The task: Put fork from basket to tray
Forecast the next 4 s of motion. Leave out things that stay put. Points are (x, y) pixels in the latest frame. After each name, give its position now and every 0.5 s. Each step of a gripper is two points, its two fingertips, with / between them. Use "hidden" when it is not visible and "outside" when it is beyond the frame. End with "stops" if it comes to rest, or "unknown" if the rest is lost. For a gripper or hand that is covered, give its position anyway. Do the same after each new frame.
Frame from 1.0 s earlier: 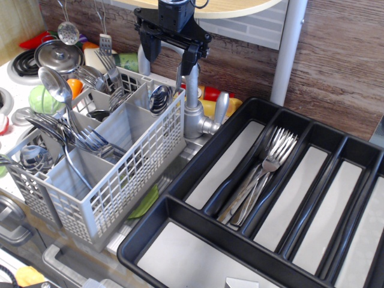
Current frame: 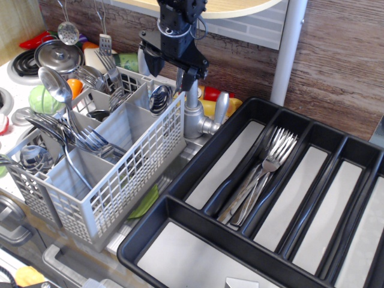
silver fork: (166, 106) (165, 106) (164, 98) (163, 53) (189, 42) (253, 64) (261, 101) (255, 141) (249, 181)
black robot gripper: (155, 76)/(185, 91) (162, 84)/(178, 92) (180, 77)/(185, 80) (185, 32)/(191, 35) (218, 15)/(224, 18) (282, 30)/(289, 32) (284, 53)/(295, 54) (270, 79)/(286, 77) (257, 104)/(278, 100)

